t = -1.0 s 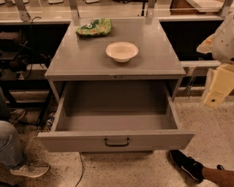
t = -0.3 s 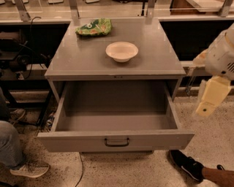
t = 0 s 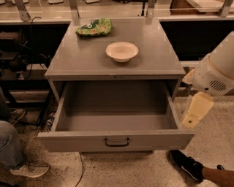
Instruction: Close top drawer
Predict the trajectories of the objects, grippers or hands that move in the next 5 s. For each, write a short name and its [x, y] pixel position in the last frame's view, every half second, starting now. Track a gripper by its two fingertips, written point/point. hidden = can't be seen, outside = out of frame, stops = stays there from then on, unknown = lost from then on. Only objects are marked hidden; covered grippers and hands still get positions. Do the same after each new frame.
gray top drawer: [116, 118] [116, 118] [116, 118] [116, 118] [116, 118] [116, 115] [116, 108] [116, 105] [116, 102] [116, 98] [116, 96]
robot gripper with yellow fingers: [184, 130]/[183, 80] [172, 140]/[176, 94] [169, 147]/[174, 102] [165, 158]/[174, 123] [164, 156]/[173, 133] [159, 148]/[165, 140] [156, 141]/[161, 137] [153, 132]/[156, 129] [150, 123]/[152, 121] [145, 111]/[147, 109] [145, 107]/[146, 105]

